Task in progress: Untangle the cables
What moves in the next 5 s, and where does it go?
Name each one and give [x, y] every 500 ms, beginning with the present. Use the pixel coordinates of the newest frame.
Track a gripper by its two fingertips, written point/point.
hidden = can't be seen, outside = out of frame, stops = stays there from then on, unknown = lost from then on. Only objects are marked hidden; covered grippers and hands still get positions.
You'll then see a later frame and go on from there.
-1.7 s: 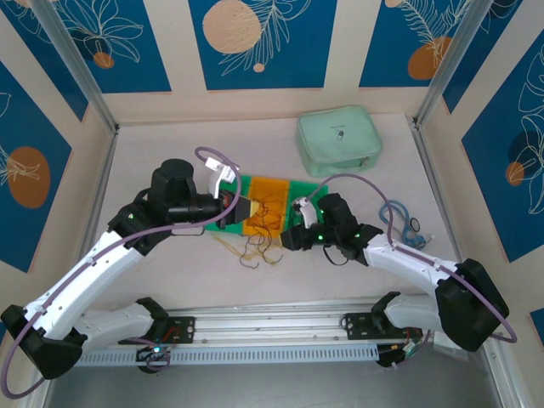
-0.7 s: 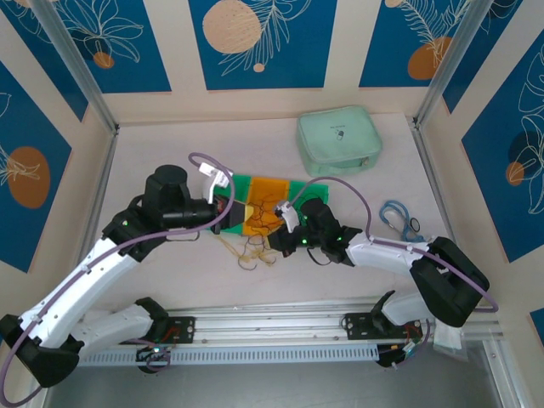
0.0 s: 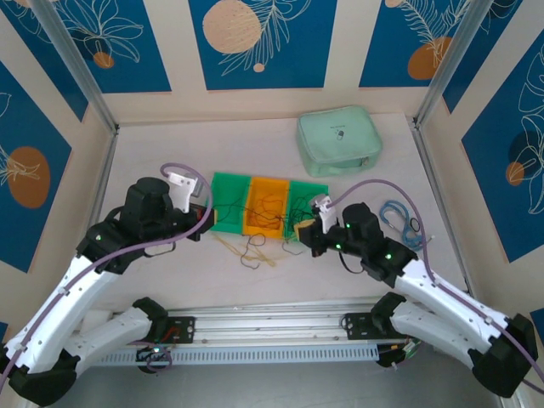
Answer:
long black cable: [262, 221] [263, 224] [265, 225] [266, 227] [269, 232] [274, 219] [275, 214] [276, 211] [277, 208] [280, 204] [284, 200]
yellow cable: [296, 241] [307, 250] [320, 251] [327, 255] [329, 267] [329, 267] [329, 267] [328, 266] [324, 264] [314, 259] [304, 254]
yellow cable: [236, 249] [244, 255] stops
robot's left gripper: [216, 212]/[216, 212] [199, 217]/[199, 217] [185, 215]/[185, 215] [188, 212]/[188, 212] [226, 198]/[226, 198] [246, 181]/[246, 181] [254, 177]/[254, 177] [250, 183]/[250, 183] [240, 210]/[240, 210] [246, 217]/[248, 217] [252, 233]/[258, 236]
robot's right gripper: [296, 227]/[297, 227] [314, 240]/[314, 240] [331, 236]/[332, 236] [336, 238]/[337, 239] [334, 242]/[343, 244] [302, 248]/[311, 243] [277, 230]/[286, 224] [275, 213]/[276, 213] [292, 182]/[293, 181] [289, 171]/[289, 171] [288, 169]/[288, 168]

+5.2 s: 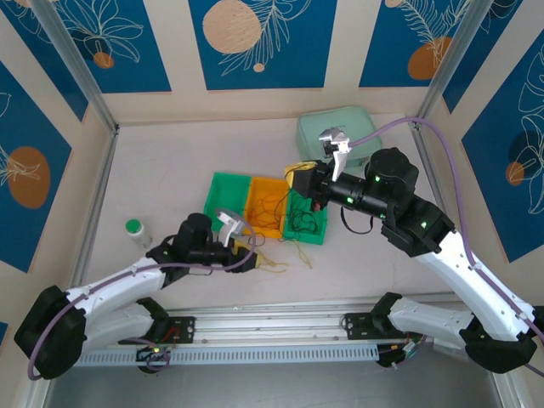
long black cable: [285, 198] [285, 199] [280, 192] [297, 192] [351, 183] [333, 164] [330, 162] [311, 171] [305, 187] [304, 204] [304, 213]
yellow cable: [300, 252] [290, 257] [282, 254] [273, 255] [247, 252] [233, 245] [222, 229] [221, 223] [219, 219] stops
robot's left gripper: [252, 251]/[261, 258] [271, 257]/[280, 269] [288, 250]/[290, 253] [283, 252]/[284, 253] [251, 254]/[252, 254] [231, 251]/[232, 251] [232, 231]/[232, 232] [232, 226]/[233, 227] [230, 224]/[230, 224] [227, 215]/[228, 216] [226, 202]/[227, 202]
robot's right gripper: [286, 170]/[286, 169] [283, 162]/[283, 162] [276, 159]/[276, 159] [299, 153]/[299, 153] [368, 143]/[369, 143] [350, 132]/[350, 132] [325, 124]/[325, 124] [318, 137]/[319, 137] [313, 153]/[314, 153] [307, 181]/[307, 181] [314, 192]/[314, 192]

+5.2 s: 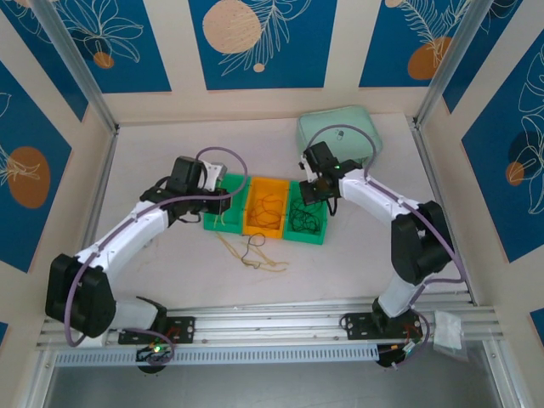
short black cable: [252, 251] [252, 251] [252, 251] [252, 251] [252, 251] hidden hidden hidden hidden [239, 246] [272, 207]
yellow cable: [220, 218] [221, 213] [224, 210] [230, 211] stops
robot's left gripper: [228, 200]/[229, 200] [229, 197]/[230, 197] [233, 195]/[234, 196] [228, 192]/[238, 193] [209, 186]/[220, 188] [206, 221]/[219, 222] [207, 220]/[220, 221] [201, 216]/[214, 218] stops
robot's right gripper: [311, 195]/[312, 195] [304, 194]/[315, 191] [315, 183]/[329, 182] [287, 222]/[299, 217] [258, 262]/[269, 254] [249, 269]/[257, 259] [250, 267]/[256, 258] [251, 264]/[254, 260] [251, 258]/[251, 258] [249, 247]/[249, 246] [272, 210]/[272, 210]

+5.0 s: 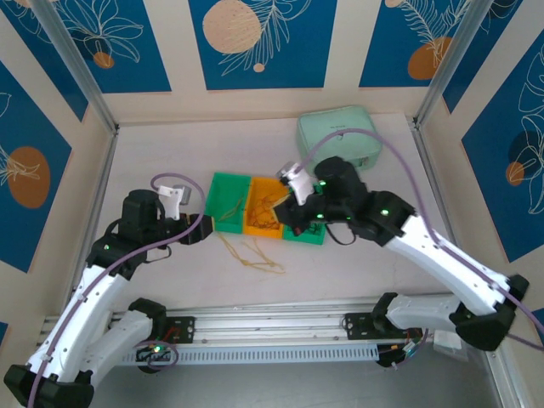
short black cable: [272, 207] [305, 190] [303, 202] [303, 211] [303, 212] hidden hidden hidden hidden hidden hidden
yellow cable: [257, 263] [257, 263] [257, 263] [257, 263] [257, 263] [257, 263] [257, 263] [257, 263] [257, 261] [254, 254] [247, 245]
yellow cable: [246, 256] [246, 256] [246, 256] [246, 256] [246, 256] [246, 256] [246, 256] [246, 256] [246, 254] [248, 246] [248, 231]
robot's left gripper: [200, 219]/[213, 220] [201, 222]/[215, 222] [203, 226]/[216, 226] [212, 236]/[218, 236] [225, 246]/[232, 247] [222, 247]/[231, 247] [221, 247]/[230, 247] [220, 247]/[229, 247] [219, 246]/[228, 246] [215, 245]/[227, 245] [215, 232]/[220, 234]
robot's right gripper: [272, 209]/[273, 209] [304, 182]/[304, 182] [305, 190]/[306, 190] [303, 200]/[306, 199] [298, 202]/[304, 201] [282, 252]/[289, 247] [277, 269]/[284, 263] [275, 267]/[281, 261] [278, 266]/[279, 265] [273, 263]/[273, 262] [268, 240]/[268, 240]

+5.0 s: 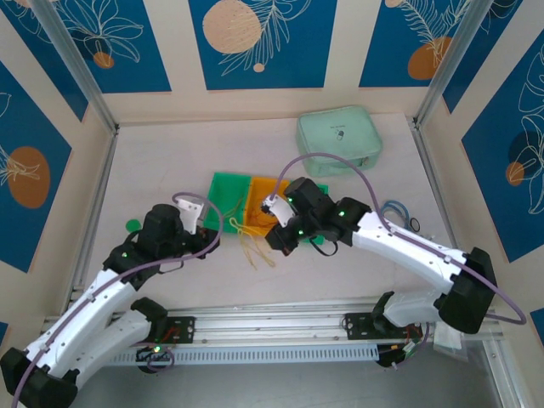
yellow cable: [247, 245] [249, 232] [251, 219] [252, 212] [251, 212] [249, 212] [247, 211] stops
yellow cable: [248, 231] [251, 220] [255, 209] [256, 203] [255, 204] [253, 205] [251, 204] [249, 203] [248, 202] [243, 197] [238, 182]
robot's left gripper: [215, 232]/[220, 234] [217, 216]/[225, 221] [230, 210]/[236, 216] [239, 211]/[245, 219] [241, 211]/[246, 218] [242, 210]/[247, 217] [242, 210]/[247, 217] [241, 210]/[246, 217] [243, 213]/[243, 213] [245, 216]/[245, 216] [248, 218]/[248, 218]
robot's right gripper: [268, 240]/[268, 240] [275, 216]/[275, 215] [275, 213]/[276, 212] [272, 213]/[273, 212] [271, 214]/[272, 214] [270, 216]/[271, 216] [267, 219]/[267, 218] [266, 216]/[266, 216] [265, 214]/[265, 214] [261, 210]/[261, 210] [253, 198]/[253, 198]

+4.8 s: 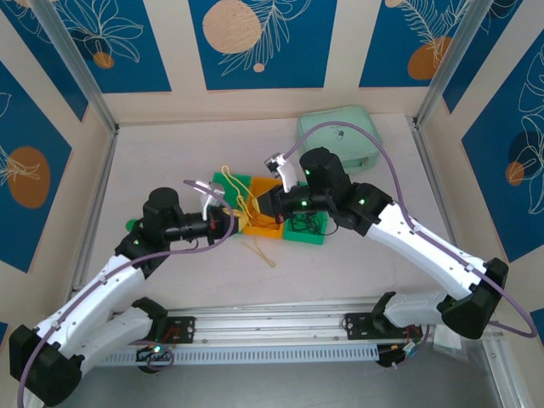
yellow cable: [244, 209] [245, 210] [247, 209] [248, 209] [248, 209] [246, 209] [236, 204] [232, 207] stops
yellow cable: [240, 188] [235, 173] [237, 166] [234, 167] [230, 164] [248, 163] [297, 168] [301, 182] [301, 191] [297, 197] [292, 202]
robot's left gripper: [247, 218]/[247, 218] [248, 219]/[248, 219] [249, 217]/[250, 217] [250, 217]/[250, 217] [251, 217]/[251, 217] [247, 218]/[247, 218] [230, 207]/[230, 207] [225, 194]/[225, 194] [229, 197]/[229, 197] [231, 202]/[232, 202] [228, 198]/[233, 199]
robot's right gripper: [255, 202]/[255, 202] [250, 189]/[250, 189] [253, 179]/[253, 178] [247, 184]/[247, 183] [242, 181]/[242, 181] [258, 175]/[258, 175] [308, 187]/[308, 187] [312, 199]/[312, 199] [312, 202]/[312, 202] [309, 207]/[310, 207] [302, 212]/[302, 212]

